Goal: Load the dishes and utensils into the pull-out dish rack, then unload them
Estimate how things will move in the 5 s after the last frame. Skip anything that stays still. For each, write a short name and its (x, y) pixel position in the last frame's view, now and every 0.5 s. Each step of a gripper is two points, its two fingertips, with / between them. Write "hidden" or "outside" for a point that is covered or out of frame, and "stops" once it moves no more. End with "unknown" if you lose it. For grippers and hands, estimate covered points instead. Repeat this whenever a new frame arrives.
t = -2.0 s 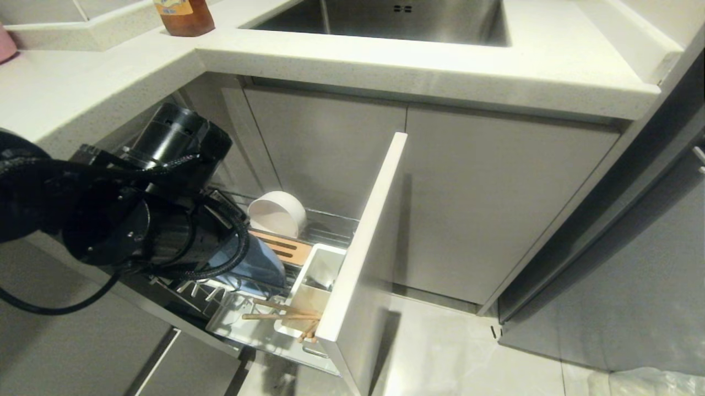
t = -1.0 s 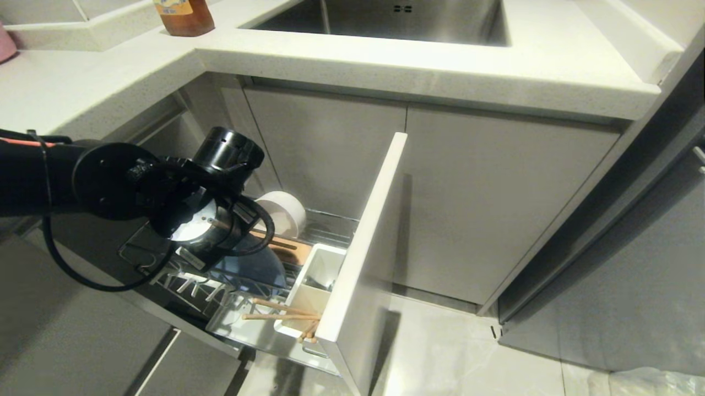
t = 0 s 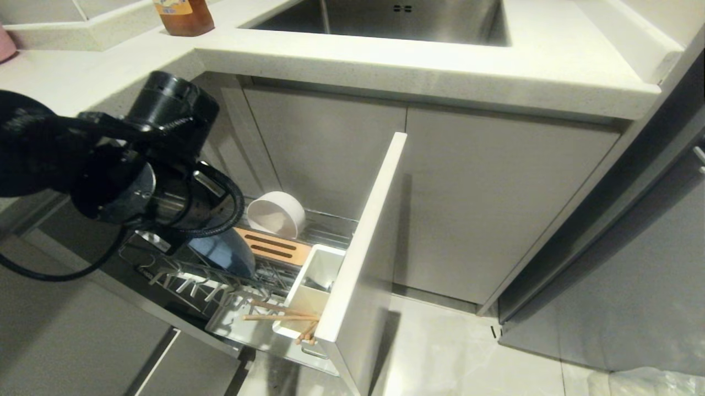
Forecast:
blue plate: (213, 238) (166, 185) (64, 80) (3, 36) hidden hidden hidden hidden hidden hidden hidden
robot's left gripper: (208, 221)/(216, 213) (165, 170)/(176, 159) outside outside outside outside outside outside outside outside outside

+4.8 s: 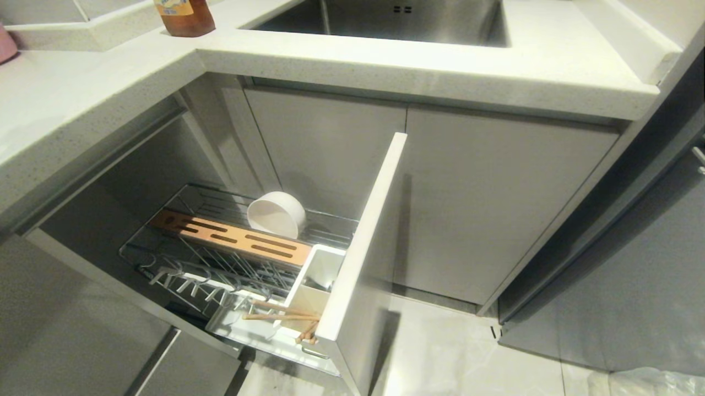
white bowl: (277, 216) (277, 216) (277, 216) (277, 216) (277, 216) (277, 216) (277, 216) (277, 216) (273, 214) (268, 211) (257, 204)
robot's left gripper: outside outside (38, 190)/(39, 189) (177, 212)/(177, 211) (237, 224)/(238, 223) (250, 232)/(270, 212) (259, 225)/(290, 195) (259, 226)/(294, 194) (259, 218)/(295, 185) (270, 210)/(285, 196) (277, 202)/(280, 199)

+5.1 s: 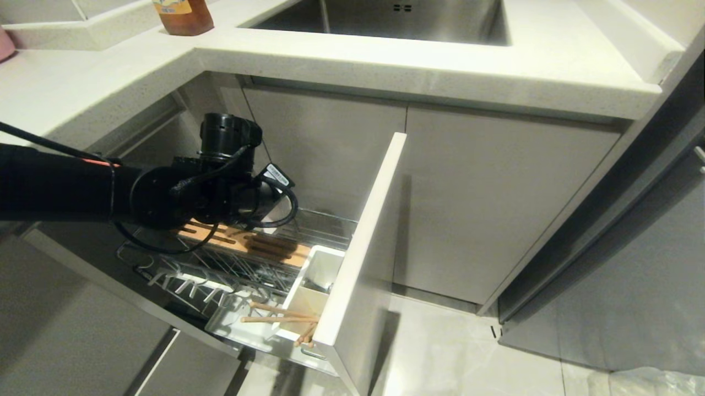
white bowl: (256, 204) (238, 188) (203, 158) (47, 74) hidden hidden hidden hidden hidden hidden hidden
robot's left gripper: (276, 200)/(280, 197) (262, 167)/(263, 167) (250, 145)/(250, 145) outside outside outside outside outside outside outside outside

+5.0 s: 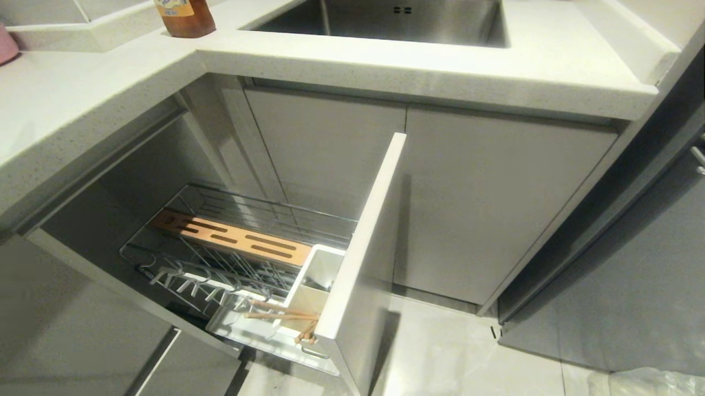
robot's left gripper: outside outside (169, 188)/(170, 187) (237, 284)/(238, 284) (298, 258)/(299, 257) (323, 261)/(324, 261) (322, 256)/(355, 240) (320, 258)/(367, 236) (317, 262)/(368, 240) (320, 261)/(369, 239) (340, 250)/(349, 245)

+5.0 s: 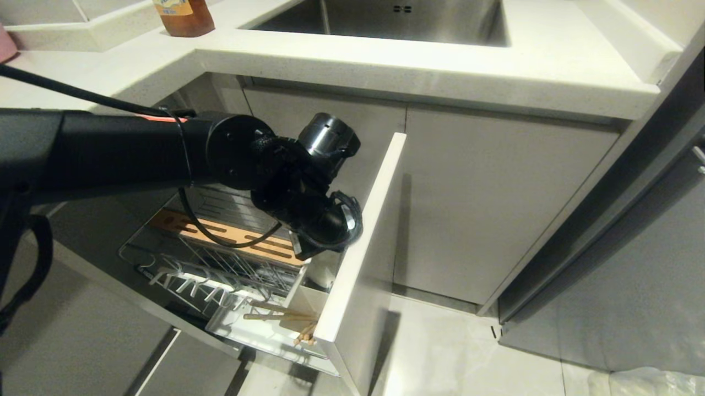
metal spoon: (324, 283) (334, 273) (334, 260) (321, 245) (297, 233) (262, 178) (185, 79) hidden hidden hidden hidden
robot's left gripper: (340, 250)/(349, 245) (341, 248)/(346, 246) (325, 230)/(327, 229) (303, 217)/(304, 216) (276, 205)/(277, 205) (229, 152)/(231, 152) outside outside outside outside outside

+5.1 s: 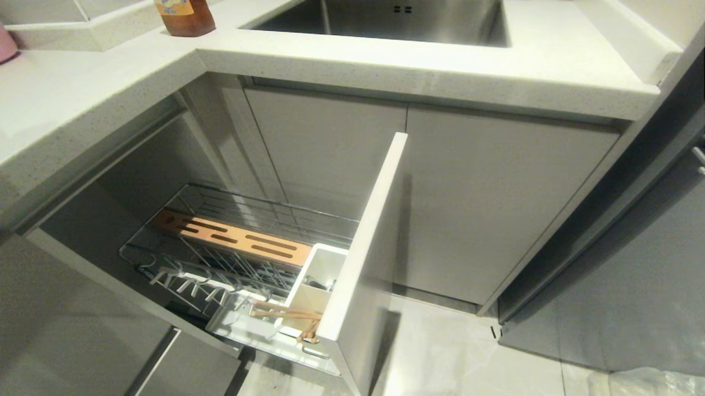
robot's left gripper: outside outside outside outside outside outside outside outside outside (184, 141)/(186, 140) (236, 259)/(238, 259)

